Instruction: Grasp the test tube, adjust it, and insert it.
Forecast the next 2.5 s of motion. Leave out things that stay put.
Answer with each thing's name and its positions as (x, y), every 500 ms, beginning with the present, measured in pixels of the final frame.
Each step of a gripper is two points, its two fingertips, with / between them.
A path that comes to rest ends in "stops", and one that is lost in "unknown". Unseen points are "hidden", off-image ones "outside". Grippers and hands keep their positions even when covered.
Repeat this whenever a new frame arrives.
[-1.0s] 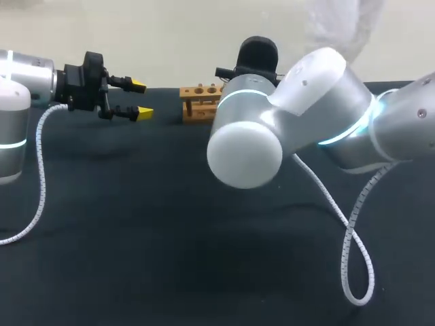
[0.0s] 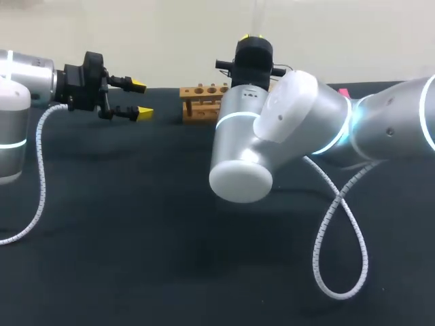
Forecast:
clear test tube: (254, 35) (255, 41) (256, 47) (256, 54) (253, 61) (250, 68)
robot's right gripper: (250, 41)/(259, 42) (253, 46)/(262, 47) (253, 50)/(262, 51) (251, 60)/(260, 61) (249, 68)/(258, 69) (247, 71)/(260, 73)

